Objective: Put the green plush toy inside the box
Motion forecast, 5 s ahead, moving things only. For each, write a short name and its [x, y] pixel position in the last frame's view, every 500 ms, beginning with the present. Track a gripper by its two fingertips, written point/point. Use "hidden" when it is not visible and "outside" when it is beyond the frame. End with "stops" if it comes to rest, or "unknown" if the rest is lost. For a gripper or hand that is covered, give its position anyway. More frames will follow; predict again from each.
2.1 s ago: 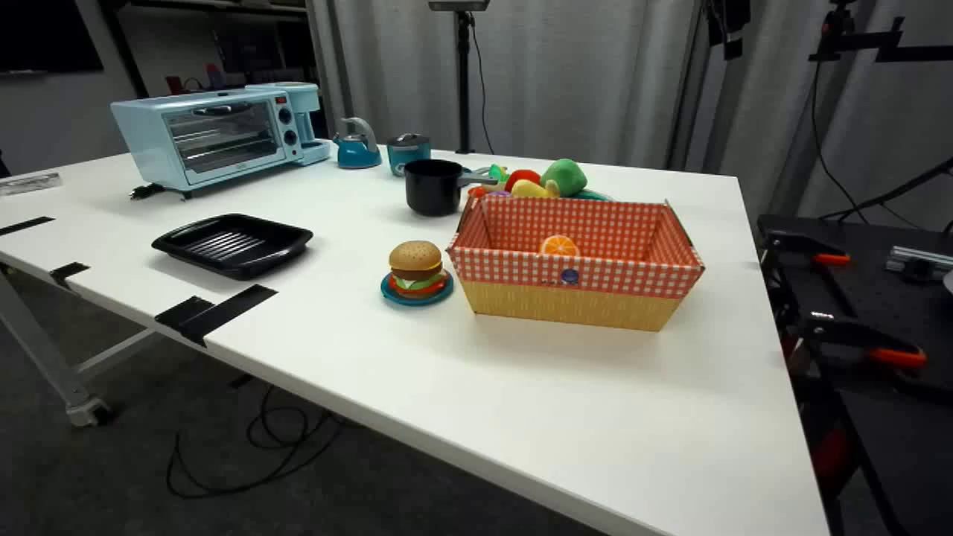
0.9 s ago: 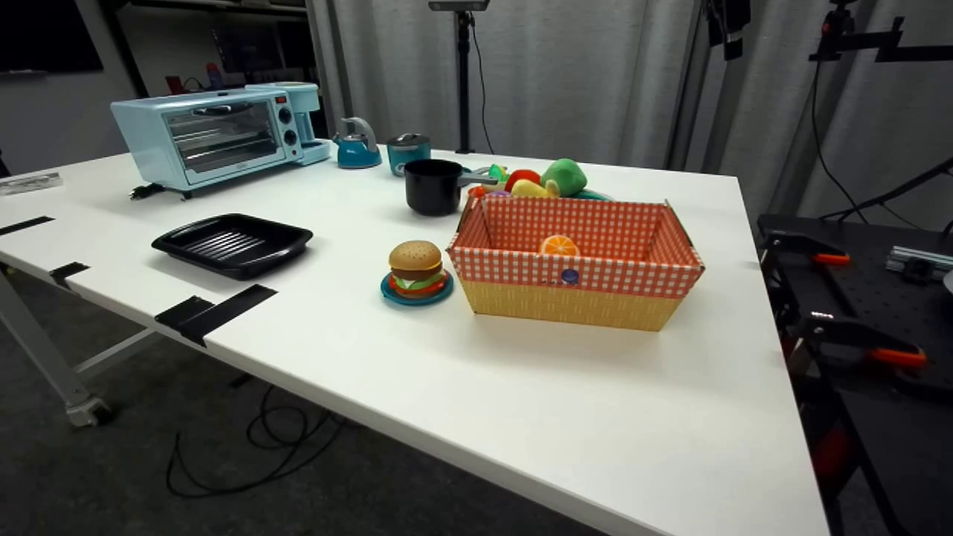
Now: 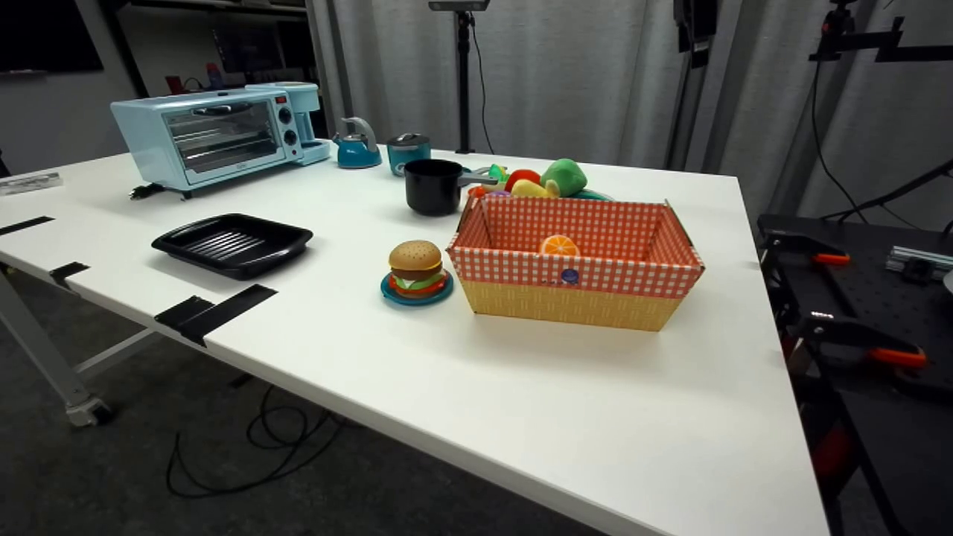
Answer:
gripper: [686, 48]/[698, 65] [634, 43]/[640, 58] [590, 46]/[591, 58] [559, 61]/[559, 75] [552, 72]/[550, 87] [548, 97]/[543, 113] [555, 109]/[550, 125] [561, 128]/[557, 146] [567, 140]/[564, 158] [567, 154]/[564, 172] [565, 170]/[562, 185]

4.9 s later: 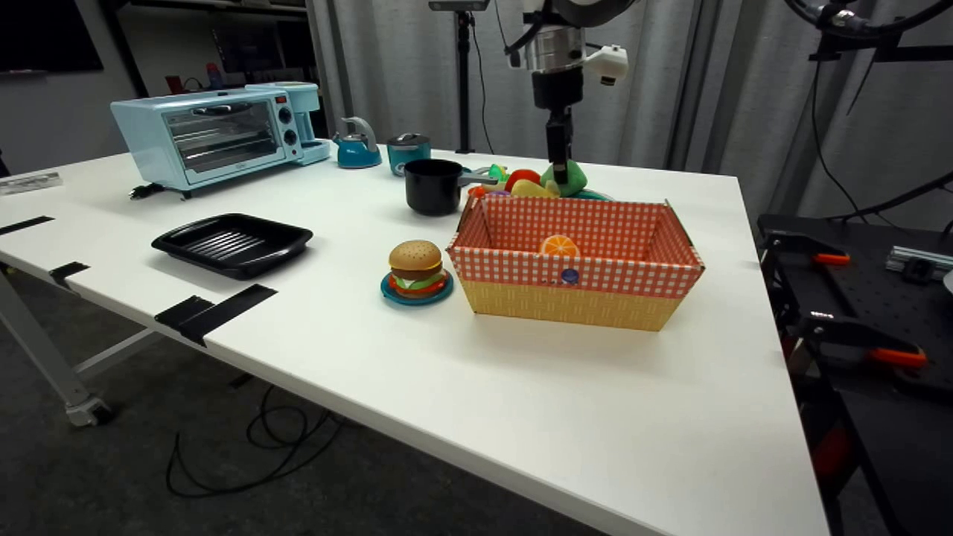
green plush toy: [564, 179] [562, 178] [551, 165] [542, 139] [537, 138] [541, 153] [551, 170] [560, 186] [560, 189] [525, 238] [522, 240]
gripper: [566, 164]/[562, 182] [561, 176]/[560, 183] [551, 164]/[550, 167] [543, 136]/[543, 140] [533, 133]/[534, 138] [541, 153]/[543, 158] [553, 175]/[556, 180] [557, 184]/[560, 189] [553, 179]/[563, 195] [547, 165]/[568, 197] [550, 156]/[566, 186]

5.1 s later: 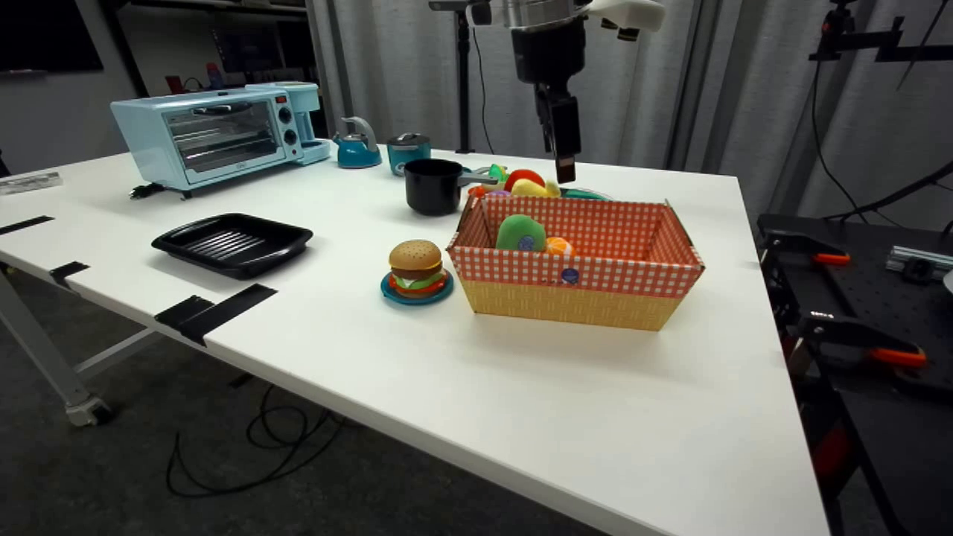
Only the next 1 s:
gripper: [552, 150]/[565, 180] [564, 127]/[561, 147] [568, 103]/[551, 112]

